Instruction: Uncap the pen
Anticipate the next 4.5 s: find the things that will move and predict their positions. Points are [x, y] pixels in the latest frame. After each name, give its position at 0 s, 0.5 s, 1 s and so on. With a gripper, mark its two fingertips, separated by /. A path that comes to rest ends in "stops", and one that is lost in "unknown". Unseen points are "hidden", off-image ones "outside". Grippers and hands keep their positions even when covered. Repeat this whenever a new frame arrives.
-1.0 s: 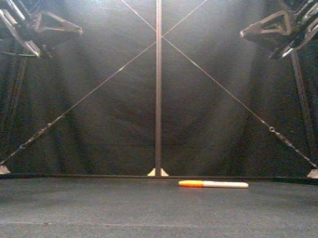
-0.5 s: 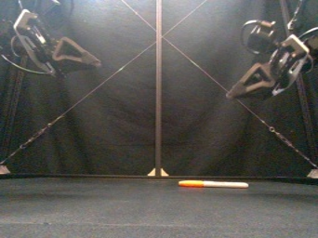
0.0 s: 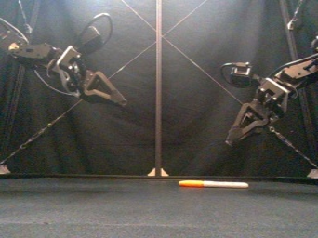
white marker pen body: [218, 184] [218, 184] [215, 180] [199, 155] [174, 117] [167, 109] [166, 106] [163, 101] [172, 109] [174, 110]
orange pen cap: [191, 184] [191, 184] [189, 179] [173, 152] [149, 110] [143, 100] [143, 95] [130, 89] [108, 85] [97, 80]
robot's left gripper: [113, 96]/[113, 95] [124, 113]/[124, 105] [125, 113]/[124, 105] [126, 106]/[127, 96] [128, 97]/[130, 83] [128, 96]/[131, 81] [130, 91]/[131, 84] [117, 87]/[117, 80] [95, 80]/[94, 72] [87, 79]/[86, 71]
robot's right gripper: [226, 129]/[226, 135] [224, 162]/[225, 166] [223, 174]/[224, 175] [199, 136]/[199, 137] [181, 108]/[181, 109] [174, 98]/[174, 100] [173, 96]/[173, 98] [175, 97]/[175, 98] [183, 101]/[182, 102] [183, 101]/[183, 102]

